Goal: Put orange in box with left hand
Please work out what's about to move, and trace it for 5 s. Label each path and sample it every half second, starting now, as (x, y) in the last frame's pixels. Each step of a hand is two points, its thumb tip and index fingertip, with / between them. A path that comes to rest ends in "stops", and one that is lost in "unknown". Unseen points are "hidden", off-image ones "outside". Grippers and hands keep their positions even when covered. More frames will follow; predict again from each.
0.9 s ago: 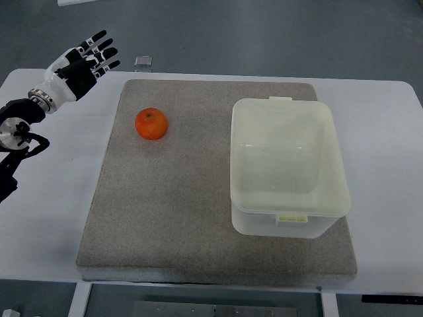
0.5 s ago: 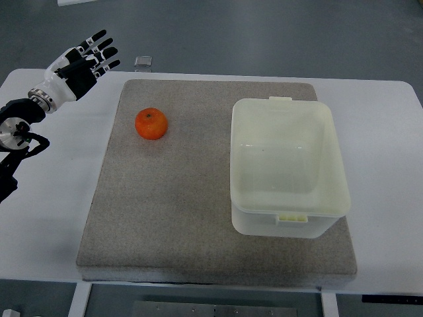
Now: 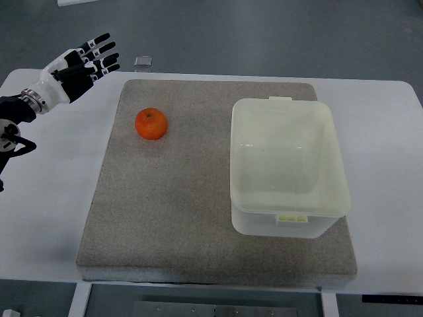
orange: (151, 124) (151, 124) (151, 124) (151, 124) (151, 124) (151, 124) (151, 124) (148, 113) (155, 83) (205, 82) (256, 120)
left robot hand: (118, 55)/(109, 34) (123, 87)/(123, 49) (128, 114)/(137, 65) (133, 126)/(149, 81) (139, 137)/(161, 96) (146, 141)/(168, 103) (148, 143)/(170, 111) (146, 132)/(165, 105) (152, 106)/(175, 73) (197, 108)/(231, 74) (244, 143)/(283, 117)

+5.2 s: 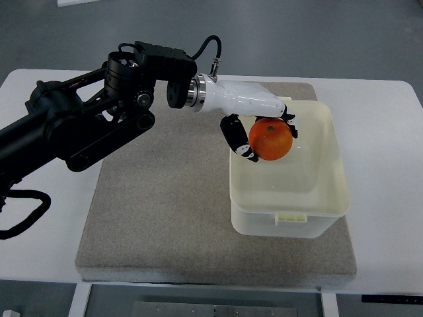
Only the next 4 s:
orange: (270, 139) (280, 150) (271, 166) (252, 185) stops
left robot hand: (257, 160)/(296, 137) (267, 171)/(306, 148) (258, 155)/(314, 109) (241, 113)/(277, 47) (189, 80)/(192, 28) (154, 62)/(153, 27) (119, 45)/(114, 26) (101, 36)/(94, 26) (105, 37)/(98, 28)

